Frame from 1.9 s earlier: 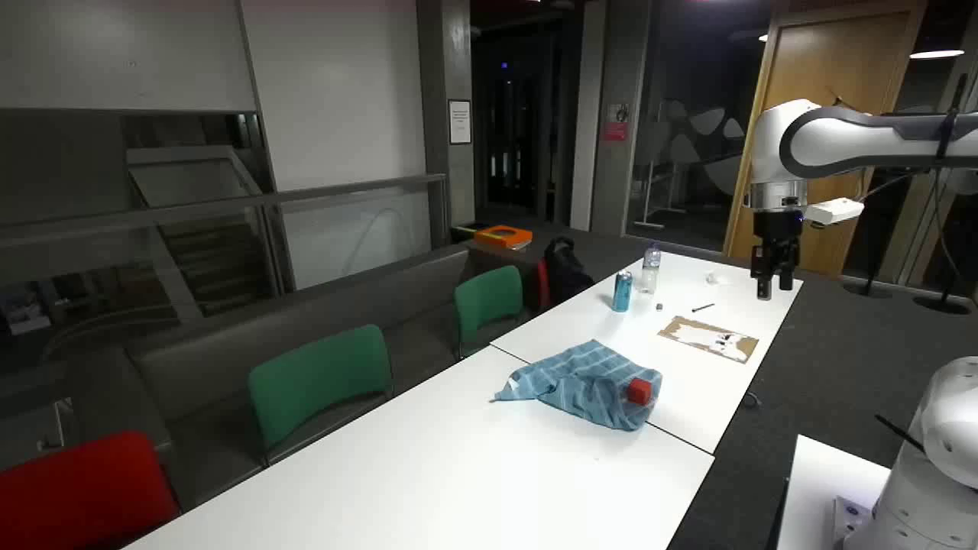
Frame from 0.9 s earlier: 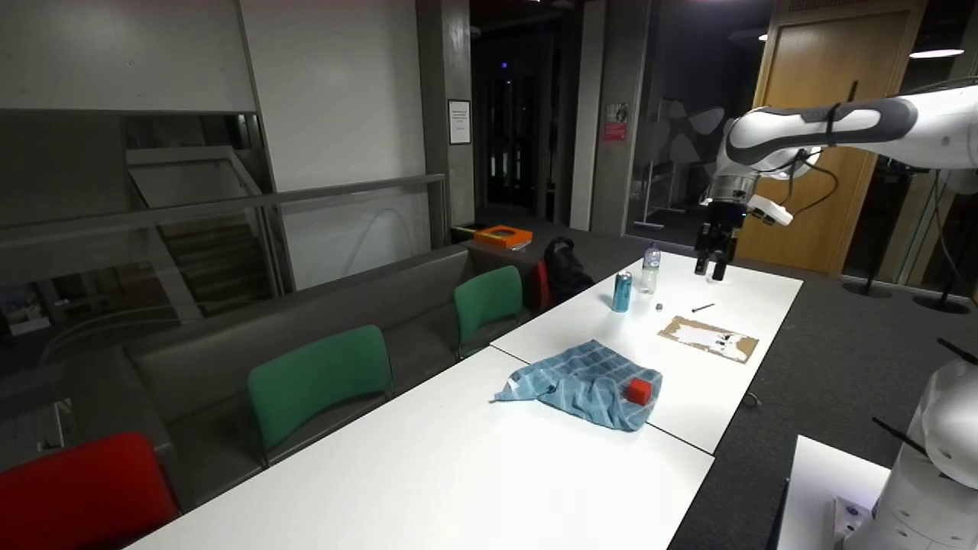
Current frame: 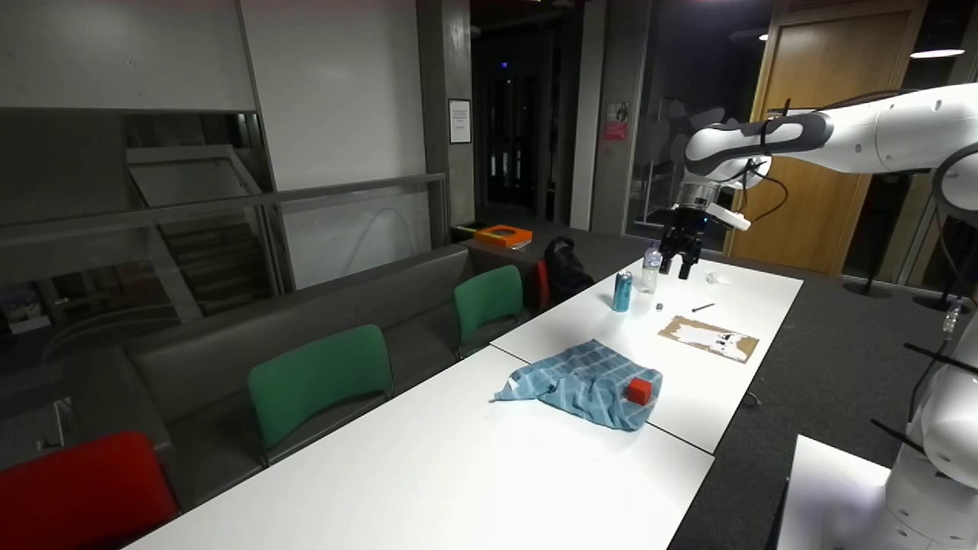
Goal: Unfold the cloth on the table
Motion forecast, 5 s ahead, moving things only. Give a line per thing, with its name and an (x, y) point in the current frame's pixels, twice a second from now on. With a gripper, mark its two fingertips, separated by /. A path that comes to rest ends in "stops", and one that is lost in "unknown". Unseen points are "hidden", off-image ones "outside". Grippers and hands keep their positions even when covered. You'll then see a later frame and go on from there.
gripper: (682, 280)/(664, 276) (641, 313)/(622, 304) (621, 364)/(601, 354) (629, 382)/(608, 369) (628, 389)/(606, 370) (628, 391)/(606, 371) (622, 380)/(602, 358) (620, 381)/(600, 360) stops

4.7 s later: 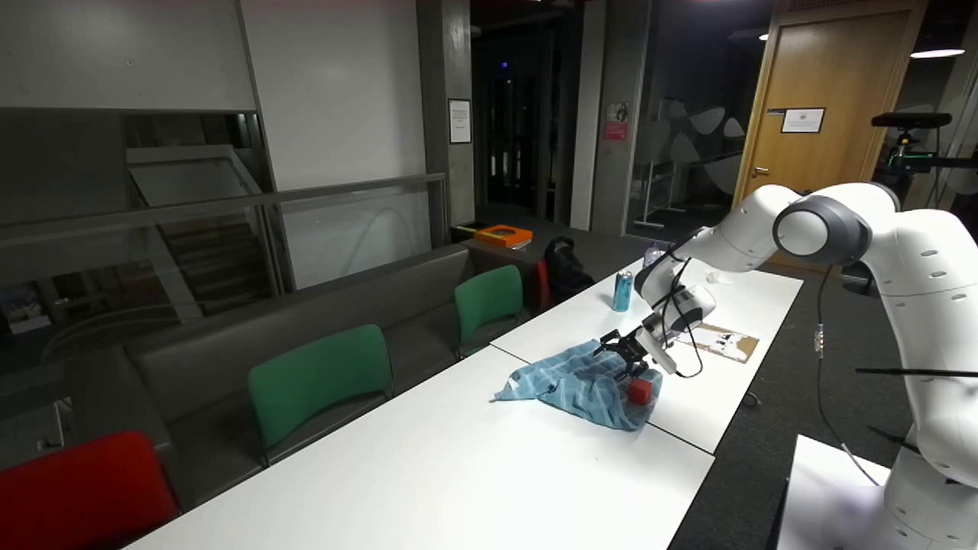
gripper: (615, 381)/(595, 360) (613, 386)/(592, 365) (606, 385)/(591, 371) (599, 380)/(596, 377) (597, 371)/(596, 371) (593, 365)/(592, 364) (595, 372)/(594, 373) (589, 378)/(588, 378) (582, 388)/(582, 389) (588, 398)/(588, 399) (597, 390)/(595, 405)

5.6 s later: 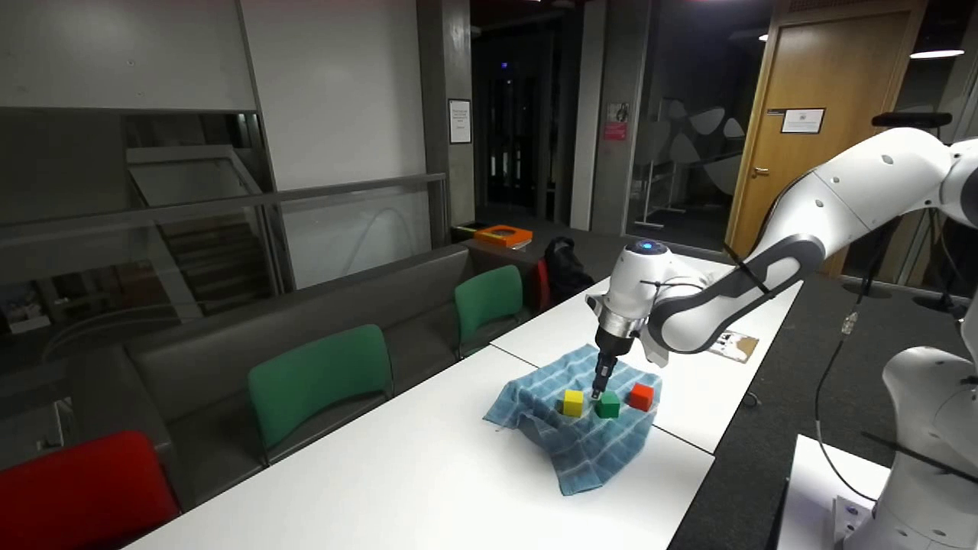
gripper: (600, 371)/(593, 396) (599, 366)/(590, 388) (597, 369)/(588, 391) (571, 382)/(563, 407) (556, 384)/(540, 405) (553, 382)/(528, 400) (556, 384)/(529, 399) (556, 398)/(527, 414) (556, 406)/(528, 427) stops

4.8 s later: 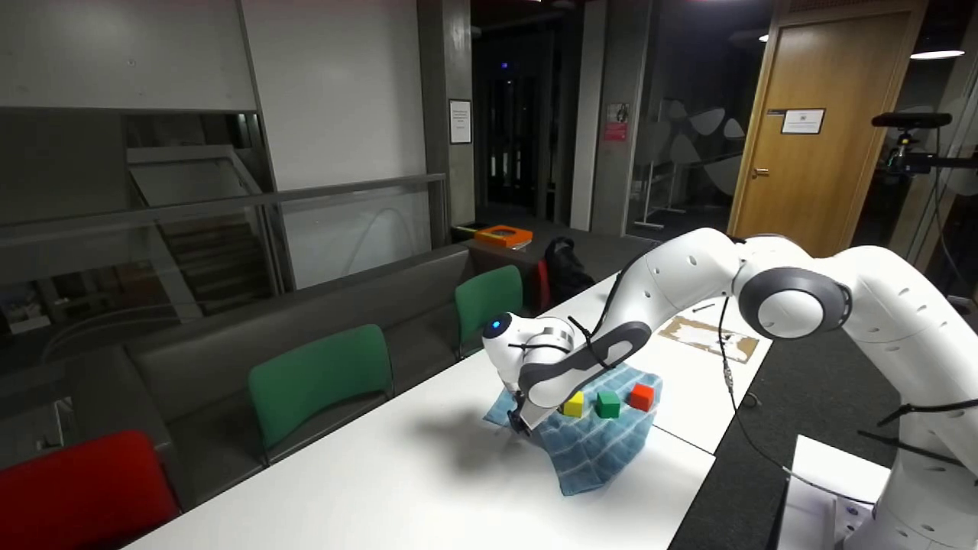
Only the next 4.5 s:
gripper: (557, 410)/(531, 432) (554, 413)/(537, 429) (544, 419)/(542, 421) (536, 418)/(535, 419) (518, 423)/(517, 424) (518, 419)/(510, 428) (513, 402)/(490, 426) (516, 380)/(486, 403) (541, 386)/(515, 409) (579, 416)/(557, 438)

